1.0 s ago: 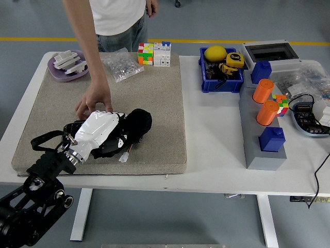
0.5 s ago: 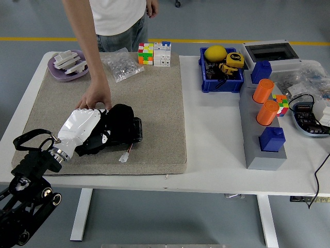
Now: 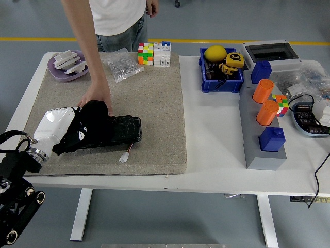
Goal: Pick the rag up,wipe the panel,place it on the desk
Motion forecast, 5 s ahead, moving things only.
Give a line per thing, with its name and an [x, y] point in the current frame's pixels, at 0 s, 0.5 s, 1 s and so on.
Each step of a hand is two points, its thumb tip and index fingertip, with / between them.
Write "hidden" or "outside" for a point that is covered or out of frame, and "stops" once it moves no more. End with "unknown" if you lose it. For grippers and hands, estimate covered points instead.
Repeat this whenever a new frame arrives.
black rag: [82, 127] [59, 127] [40, 130] [38, 130] stops
white and black robot hand: [86, 127]/[83, 111] [62, 125]/[56, 110] [45, 129]/[38, 114] [45, 131]/[36, 113] [51, 129]/[34, 101] [41, 101]/[17, 76] [34, 92]/[17, 76] [31, 102]/[16, 88] [28, 113]/[16, 98] [31, 115]/[19, 99] [39, 107]/[26, 93]
human hand on the left: [111, 115]/[93, 115] [111, 115]/[93, 115] [112, 113]/[93, 115] [44, 2]/[40, 10] outside outside outside outside outside outside outside
human hand on the right: [150, 14]/[152, 17] [150, 14]/[152, 17] [151, 12]/[154, 14] [153, 21]/[158, 24] [42, 32]/[48, 32] outside outside outside outside outside outside

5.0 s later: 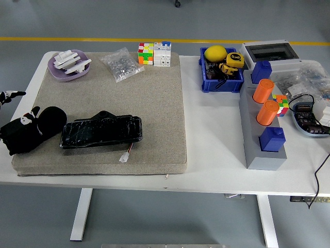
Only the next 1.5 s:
white and black robot hand: [39, 107]/[26, 93] [48, 103]/[36, 88] [55, 106]/[45, 90] [53, 110]/[40, 87]

